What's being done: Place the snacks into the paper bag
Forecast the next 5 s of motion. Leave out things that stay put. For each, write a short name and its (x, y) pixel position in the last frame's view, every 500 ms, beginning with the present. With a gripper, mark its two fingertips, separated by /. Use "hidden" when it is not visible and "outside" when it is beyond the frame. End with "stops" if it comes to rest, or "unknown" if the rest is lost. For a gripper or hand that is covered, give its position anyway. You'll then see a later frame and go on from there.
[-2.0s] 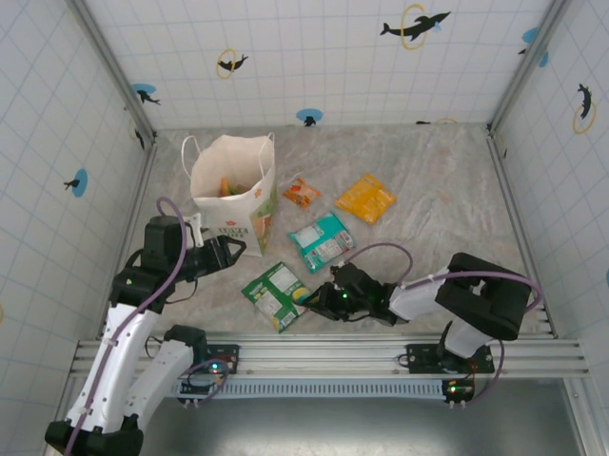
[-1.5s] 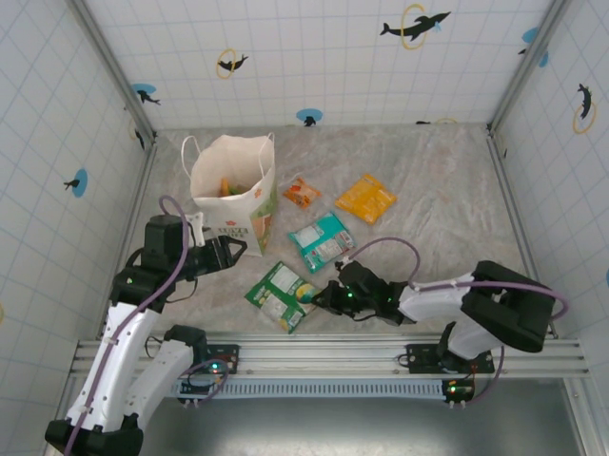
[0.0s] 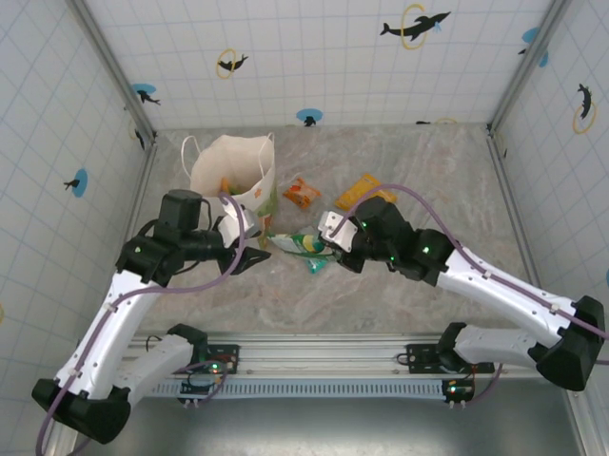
green snack packet: (302, 246) (299, 255) (298, 255) (299, 252) (307, 238) (302, 152) (245, 91) (224, 99) (233, 139) (241, 173) (244, 186)
robot's left gripper: (260, 235)/(269, 255) (275, 239)/(281, 261) (286, 245)/(289, 261) (290, 249)/(291, 253) (294, 244)/(295, 246) (302, 160)/(303, 161) (237, 92)/(239, 92) (219, 113)/(221, 114) (223, 140)/(224, 141) (214, 137)/(232, 138) (222, 135)/(244, 141)
robot's right gripper: (324, 243)/(324, 243) (315, 246)/(315, 246) (313, 247)/(313, 247) (312, 243)/(312, 243) (330, 235)/(339, 218) (347, 226)/(360, 212) (340, 226)/(352, 213) (334, 228)/(346, 215) (332, 229)/(343, 216) (332, 229)/(343, 216) (335, 225)/(348, 215)

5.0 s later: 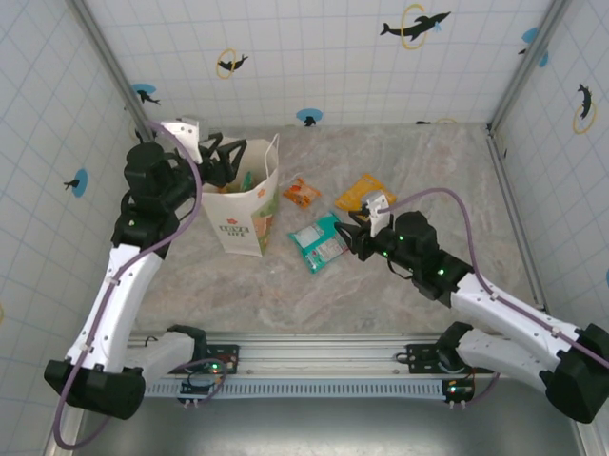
teal snack packet: (323, 241) (323, 241) (323, 241) (321, 242) (321, 244) (325, 249) (325, 247) (308, 251) (302, 251) stops
robot's left gripper: (223, 135)/(244, 142) (238, 204)/(255, 209) (238, 224)/(254, 226) (237, 226)/(253, 227) (237, 226)/(252, 227) (238, 227)/(254, 228) (243, 226)/(259, 233) (270, 231)/(282, 246) (284, 238)/(293, 255) (293, 244)/(298, 256) (299, 247)/(300, 251)
robot's right gripper: (335, 224)/(349, 214) (338, 218)/(355, 215) (335, 230)/(355, 225) (326, 228)/(342, 225) (329, 228)/(332, 228) (337, 229)/(338, 229) (335, 235)/(335, 234) (322, 239)/(322, 239) (314, 239)/(314, 239) (313, 240)/(313, 239) (317, 237)/(321, 225)

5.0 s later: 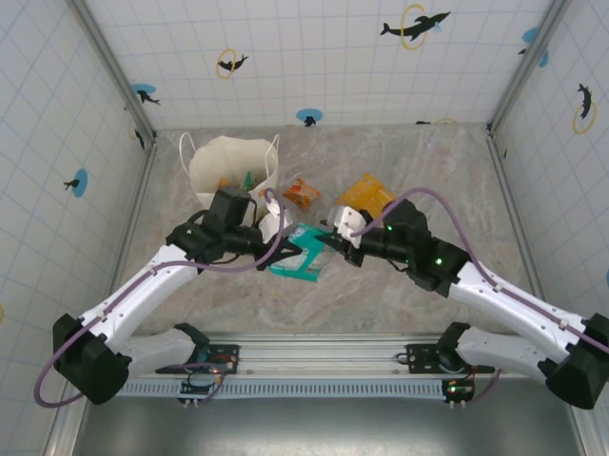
teal snack packet: (302, 252) (319, 179) (257, 93) (228, 123) (228, 143) (231, 156) (236, 167) (241, 178) stops
robot's left gripper: (299, 247)/(300, 251) (309, 177)/(311, 181) (252, 99)/(257, 101) (220, 128)/(225, 128) (217, 149)/(222, 150) (214, 152)/(225, 153) (205, 131)/(230, 134) (242, 121)/(263, 130) (263, 132)/(282, 145) stops
robot's right gripper: (317, 237)/(321, 225) (349, 225)/(364, 209) (344, 228)/(358, 213) (340, 231)/(353, 216) (339, 233)/(352, 218) (342, 236)/(355, 222) (351, 229)/(366, 221) (384, 212)/(396, 219) (376, 210)/(382, 221) (374, 214)/(379, 225) (370, 212)/(373, 220)

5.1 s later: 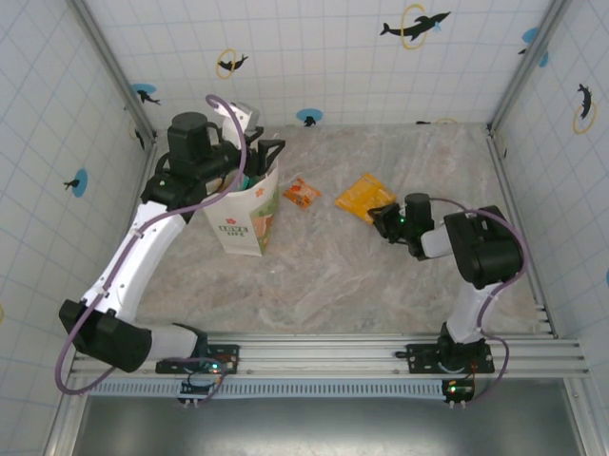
yellow snack packet: (365, 198) (368, 194) (371, 191) (368, 183) (356, 172) (347, 172) (344, 173) (340, 181) (343, 165) (271, 109) (214, 112)
robot's left gripper: (265, 131)/(284, 144) (265, 130)/(284, 142) (264, 132)/(283, 145) (294, 163)/(309, 188) (313, 173)/(325, 202) (326, 180)/(334, 209) (328, 168)/(337, 193) (333, 180)/(335, 186) (328, 168)/(328, 169) (263, 119)/(265, 120) (208, 121)/(210, 122)
robot's right gripper: (369, 210)/(372, 217) (370, 210)/(370, 210) (375, 202)/(375, 202) (376, 190)/(376, 190) (365, 184)/(365, 184) (356, 183)/(356, 183) (351, 186)/(351, 186) (351, 186)/(351, 186) (375, 167)/(378, 171) (378, 176)/(380, 180) (377, 180)/(379, 184)

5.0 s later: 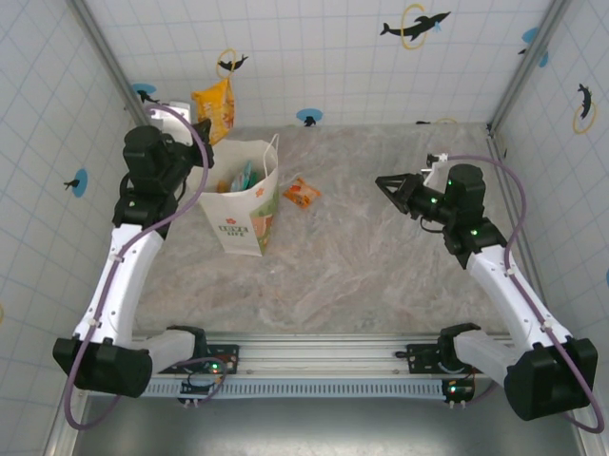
yellow snack packet: (214, 112) (221, 142) (221, 172) (219, 177) stops
small orange snack packet: (302, 193) (302, 193) (302, 193) (302, 193) (302, 193) (301, 192) (301, 192) (306, 194) (323, 192) (325, 195) (324, 198)
robot's left gripper: (208, 122)/(210, 122) (209, 140)/(216, 141) (197, 134)/(217, 136) (201, 150)/(226, 150) (205, 183)/(228, 179) (205, 185)/(227, 180) (205, 185)/(227, 181) (207, 186)/(229, 182) (227, 181)/(246, 188) (261, 196)/(276, 218) (299, 210)/(307, 238)
robot's right gripper: (377, 180)/(379, 184) (374, 182)/(377, 187) (369, 186)/(372, 190) (341, 202)/(348, 208) (319, 216)/(327, 223) (304, 205)/(311, 212) (299, 199)/(303, 203) (305, 202)/(305, 202) (323, 201)/(323, 201) (331, 206)/(331, 206) (330, 206)/(330, 206)

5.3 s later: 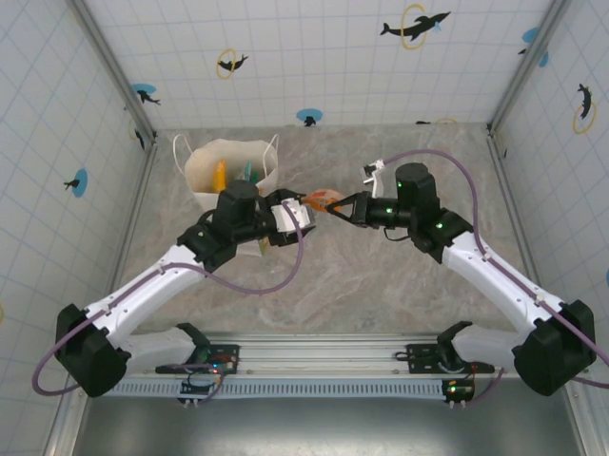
small orange snack packet: (323, 200) (323, 200) (323, 200) (319, 190) (299, 137) (217, 114) (224, 145) (229, 183) stops
robot's left gripper: (305, 197)/(313, 226) (318, 194)/(324, 218) (321, 198)/(324, 213) (319, 192)/(321, 199) (284, 139)/(290, 145) (210, 122)/(217, 123) (218, 141)/(232, 142) (189, 119)/(211, 114) (150, 125)/(166, 113) (169, 142)/(181, 130) (184, 142)/(191, 133)
robot's right gripper: (328, 209)/(329, 209) (326, 212)/(326, 213) (325, 213)/(325, 213) (335, 201)/(339, 203) (360, 189)/(365, 190) (356, 193)/(360, 194) (344, 198)/(349, 201) (315, 183)/(321, 186) (284, 152)/(289, 156) (271, 137)/(276, 143) (264, 135)/(269, 141)

